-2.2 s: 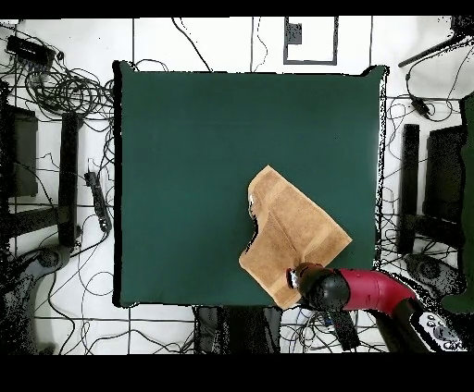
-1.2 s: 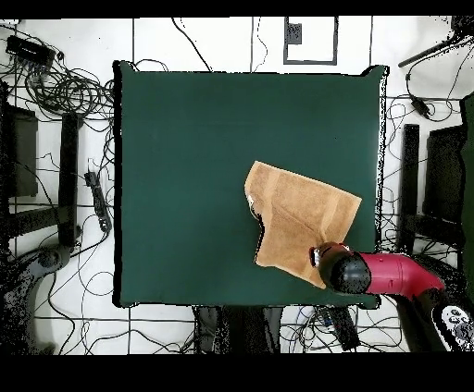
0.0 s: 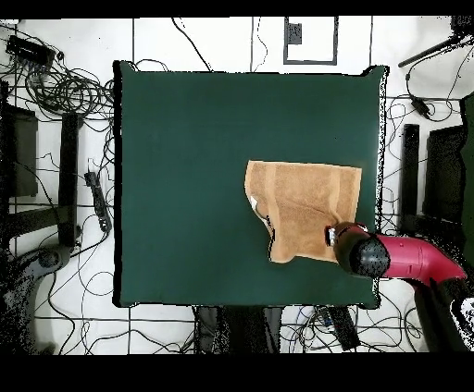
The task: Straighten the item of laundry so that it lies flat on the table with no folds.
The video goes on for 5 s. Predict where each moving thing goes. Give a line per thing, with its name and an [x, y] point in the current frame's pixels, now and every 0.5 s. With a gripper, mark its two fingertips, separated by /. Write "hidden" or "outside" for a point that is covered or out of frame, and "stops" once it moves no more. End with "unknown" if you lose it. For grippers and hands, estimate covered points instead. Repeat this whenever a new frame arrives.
tan towel: [306, 210] [307, 205] [307, 201] [308, 198] [310, 195] stops
gripper: [339, 226]/[340, 226] [343, 218]/[343, 218] [347, 210]/[347, 210] [350, 202]/[350, 202] [353, 196]/[353, 196] [356, 194]/[357, 194] [351, 196]/[366, 194] [352, 197]/[367, 195] [331, 207]/[346, 203] [302, 208]/[315, 203] [283, 210]/[297, 207]

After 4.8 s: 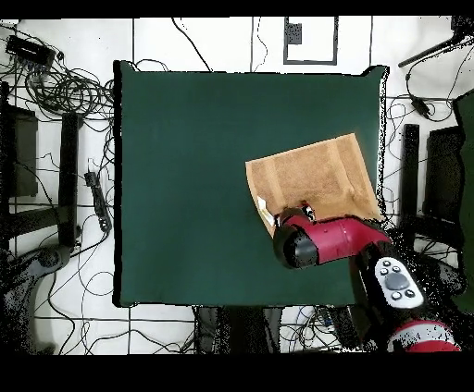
tan towel: [312, 194] [312, 194] [312, 194] [312, 194] [312, 194] [312, 194] [312, 194] [310, 195] [294, 205] [287, 210] [284, 212]
gripper: [287, 210]/[300, 205] [284, 210]/[298, 207] [284, 209]/[298, 209] [284, 209]/[298, 210] [284, 209]/[298, 212] [284, 210]/[298, 214] [284, 210]/[298, 214] [281, 212]/[295, 216] [262, 222]/[275, 225] [255, 230]/[268, 233] [256, 230]/[269, 233]

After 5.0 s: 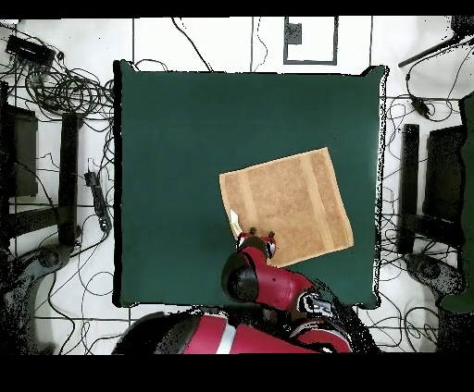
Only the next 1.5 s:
tan towel: [284, 212] [289, 214] [294, 219] [294, 219]
gripper: [256, 230]/[269, 233] [270, 238]/[283, 241] [290, 258]/[303, 261] [304, 263]/[317, 267]

